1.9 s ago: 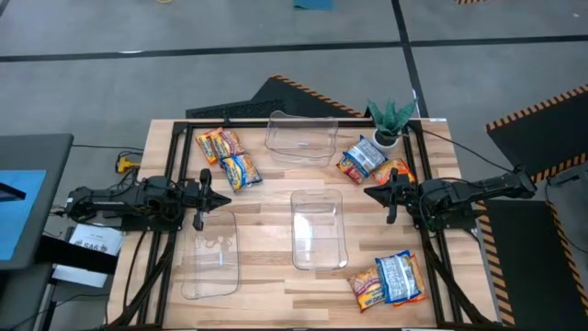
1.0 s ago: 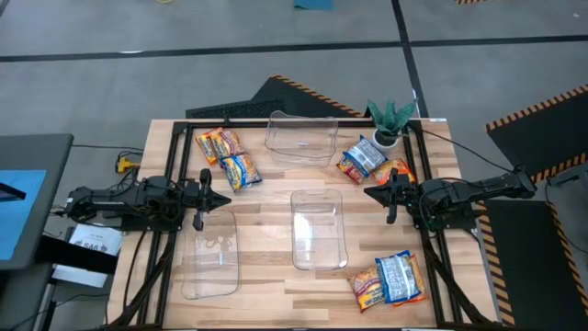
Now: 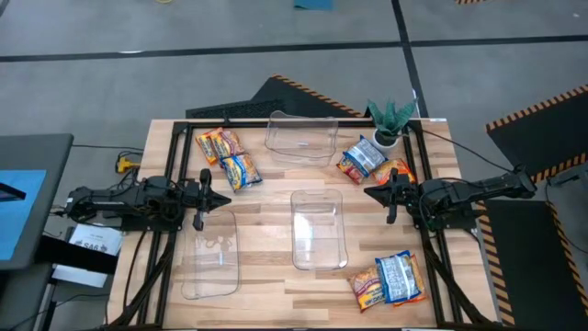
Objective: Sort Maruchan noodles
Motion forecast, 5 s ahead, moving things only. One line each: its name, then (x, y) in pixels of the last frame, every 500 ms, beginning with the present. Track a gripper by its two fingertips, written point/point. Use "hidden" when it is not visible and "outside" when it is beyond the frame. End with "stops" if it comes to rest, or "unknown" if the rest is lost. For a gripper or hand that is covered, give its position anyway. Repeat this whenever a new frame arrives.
blue noodle packet: (364, 156) (364, 156) (364, 156) (364, 155) (365, 154) (367, 151) (350, 145) (331, 138) (314, 134) (309, 143) (308, 145)
robot's left gripper: (231, 201)/(231, 201) (231, 201)/(231, 201) (231, 201)/(231, 201) (231, 201)/(231, 201) (231, 201)/(231, 201) (231, 201)/(231, 201) (231, 201)/(231, 201) (231, 201)/(231, 201) (231, 201)/(231, 201) (231, 185)/(231, 187) (242, 176)/(245, 187)
robot's right gripper: (364, 191)/(364, 189) (376, 167)/(376, 165) (368, 159)/(376, 155) (361, 163)/(371, 157) (360, 163)/(370, 157) (363, 162)/(364, 162) (351, 158)/(351, 158) (323, 140)/(323, 140) (318, 135)/(322, 132) (320, 142)/(330, 132) (322, 140)/(332, 130)

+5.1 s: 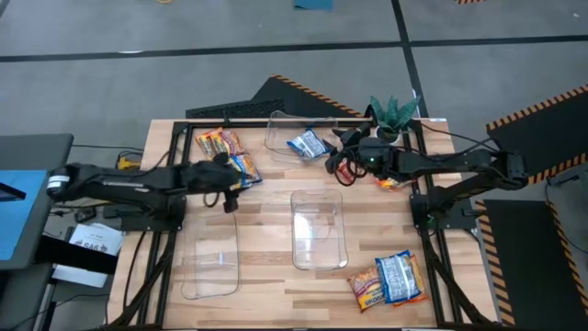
blue noodle packet: (240, 171) (240, 171) (236, 168) (237, 164) (248, 152) (274, 132) (288, 131) (288, 141) stops
robot's left gripper: (248, 175)/(250, 186) (251, 175)/(254, 185) (246, 168)/(249, 177) (245, 170)/(245, 170) (251, 156)/(251, 156) (277, 139)/(277, 139) (297, 135)/(297, 136) (283, 128)/(287, 139) (260, 160)/(262, 172) (247, 179)/(247, 191) (248, 180)/(247, 193)
robot's right gripper: (322, 140)/(332, 130) (323, 142)/(333, 132) (324, 143)/(333, 133) (324, 143)/(334, 133) (324, 143)/(333, 133) (323, 142)/(333, 133) (324, 142)/(334, 133) (326, 141)/(336, 132) (348, 161)/(358, 152) (373, 237)/(382, 231) (385, 264)/(395, 255)

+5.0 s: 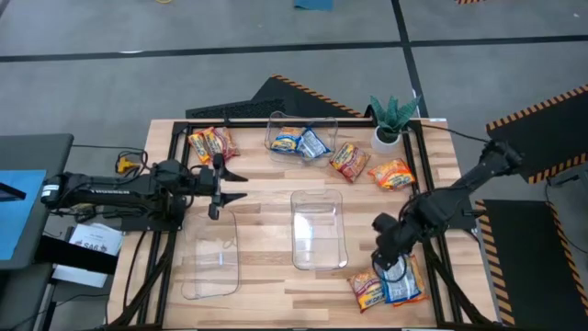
blue noodle packet: (398, 278) (398, 278) (398, 278) (398, 279) (398, 277) (375, 232) (333, 153) (319, 137) (314, 137) stops
robot's left gripper: (248, 180)/(247, 193) (248, 179)/(247, 193) (248, 180)/(247, 193) (248, 180)/(247, 194) (248, 181)/(247, 194) (248, 176)/(248, 190) (245, 165)/(248, 178) stops
robot's right gripper: (385, 264)/(395, 255) (383, 272)/(396, 265) (380, 262)/(393, 254) (379, 266)/(391, 258) (384, 263)/(384, 262) (371, 221)/(371, 221) (337, 138)/(337, 138) (325, 120)/(325, 120) (316, 132)/(318, 129) (323, 127)/(330, 119) (354, 158)/(363, 148)

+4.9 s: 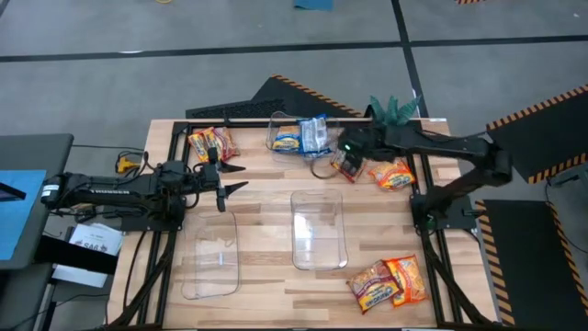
dark red noodle packet: (220, 143) (220, 143) (220, 143) (220, 143) (222, 144) (229, 146) (246, 152) (291, 195) (315, 223) (316, 228) (314, 234)
robot's left gripper: (246, 169)/(248, 181) (245, 165)/(248, 177) (233, 142)/(240, 150) (227, 145)/(233, 153) (223, 146)/(226, 151) (234, 148)/(234, 148) (248, 150)/(248, 150) (284, 195)/(284, 195) (308, 229)/(308, 229) (317, 217)/(316, 225) (283, 189)/(283, 203)
robot's right gripper: (350, 152)/(359, 141) (341, 165)/(349, 155) (334, 165)/(341, 155) (330, 167)/(338, 158) (330, 167)/(338, 158) (329, 168)/(337, 158) (329, 168)/(337, 158) (327, 166)/(335, 156) (328, 163)/(337, 153) (328, 163)/(337, 153) (335, 159)/(345, 151)

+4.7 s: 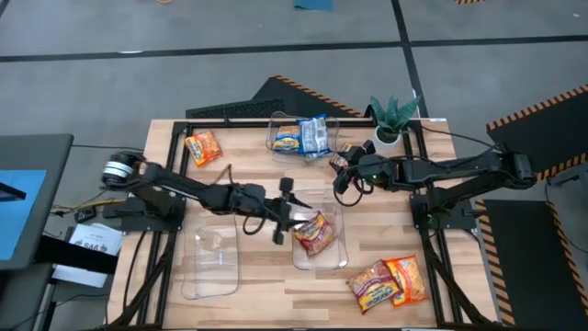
dark red noodle packet: (350, 162) (350, 162) (349, 162) (347, 162) (346, 161) (341, 172) (323, 219) (323, 225) (323, 230) stops
robot's left gripper: (312, 208)/(310, 220) (261, 184)/(262, 198) (243, 172)/(244, 185) stops
robot's right gripper: (329, 163)/(337, 153) (345, 159)/(356, 154) (345, 167)/(356, 163) (345, 170)/(354, 166) (357, 169)/(357, 169) (342, 169)/(342, 169) (331, 222)/(331, 221) (326, 224)/(328, 217) (354, 265)/(355, 254) (375, 276)/(380, 263) (375, 273)/(378, 260)

